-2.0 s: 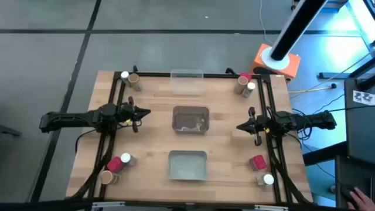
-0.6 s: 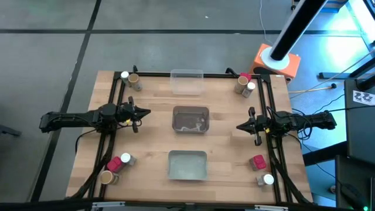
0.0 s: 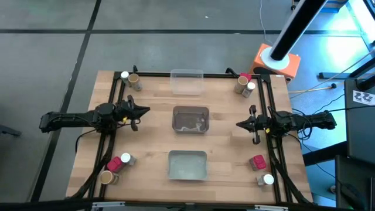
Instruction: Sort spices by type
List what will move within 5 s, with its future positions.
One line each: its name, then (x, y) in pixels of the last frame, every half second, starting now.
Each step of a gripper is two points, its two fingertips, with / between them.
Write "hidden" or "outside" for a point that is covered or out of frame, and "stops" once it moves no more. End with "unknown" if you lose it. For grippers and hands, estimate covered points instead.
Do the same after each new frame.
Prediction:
robot's left gripper: (150, 108)/(150, 109) (139, 90)/(139, 91) (144, 71)/(144, 71) (145, 64)/(145, 64) (144, 70)/(145, 71) (133, 67)/(140, 73) (132, 70)/(139, 77) (133, 76)/(139, 83) stops
robot's right gripper: (236, 123)/(236, 123) (241, 107)/(241, 107) (243, 99)/(243, 99) (246, 93)/(246, 93) stops

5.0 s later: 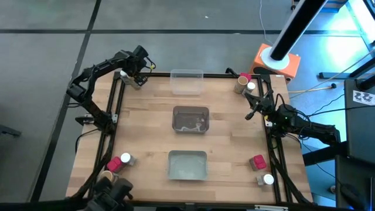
spice jar with tan lid: (135, 82) (138, 87) (138, 88) (138, 88) (138, 88) (138, 88) (138, 88) (139, 85) hidden hidden (178, 79)
robot's left gripper: (132, 74)/(138, 81) (138, 80)/(143, 87) (141, 76)/(146, 83) (135, 75)/(144, 86) (134, 81)/(142, 91) (134, 83)/(143, 93) (136, 85)/(143, 93) (139, 81)/(145, 88) (152, 63)/(159, 71) (170, 64)/(176, 72) (175, 73)/(180, 80)

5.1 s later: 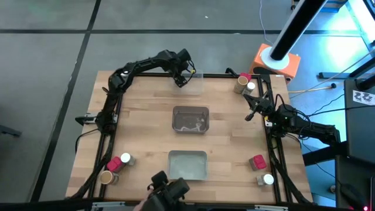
robot's left gripper: (174, 74)/(179, 81) (174, 74)/(179, 81) (174, 69)/(181, 79) (166, 65)/(173, 74) (146, 57)/(157, 66) (127, 53)/(139, 60) (123, 60)/(134, 67) (123, 69)/(134, 76) (122, 72)/(132, 78) stops

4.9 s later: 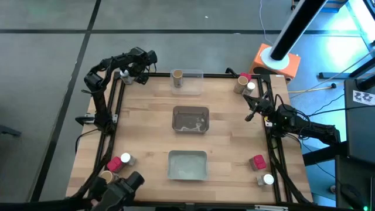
spice jar with white lid: (126, 77) (131, 81) (136, 86) stops
robot's left gripper: (123, 72)/(133, 79) (128, 75)/(137, 83) (133, 82)/(141, 91) (137, 77)/(145, 86) (136, 73)/(145, 81) (132, 78)/(141, 85) (129, 79)/(137, 88) (132, 79)/(140, 88) (132, 76)/(139, 85) (134, 81)/(141, 90) (137, 84)/(141, 89)

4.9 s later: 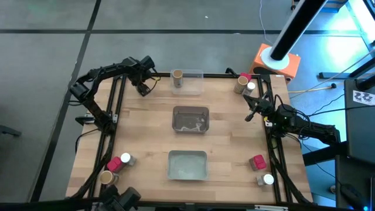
spice jar with white lid: (138, 86) hidden hidden hidden hidden hidden hidden (182, 117) stops
robot's left gripper: (136, 83)/(141, 90) (142, 85)/(146, 90) (156, 85)/(159, 91) (173, 98)/(175, 105) (179, 108)/(181, 115) (179, 111)/(180, 118) (180, 110)/(182, 119) (176, 105)/(179, 115) (166, 100)/(170, 111) (165, 101)/(168, 112) (168, 102)/(171, 112)
robot's right gripper: (244, 95)/(244, 95) (243, 95)/(243, 95) (243, 95)/(243, 95) (242, 97)/(242, 97) (242, 98)/(242, 98) (241, 99)/(241, 99) (241, 99)/(241, 99) (241, 99)/(241, 99) (243, 97)/(243, 97) (245, 89)/(247, 87) (242, 75)/(249, 71)

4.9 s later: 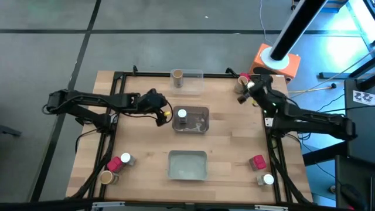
robot's right gripper: (242, 79)/(248, 74) (239, 71)/(248, 65) (243, 79)/(252, 72) (239, 83)/(247, 77) (238, 83)/(246, 77) (237, 81)/(246, 75) (239, 80)/(247, 75) (240, 83)/(249, 78) stops

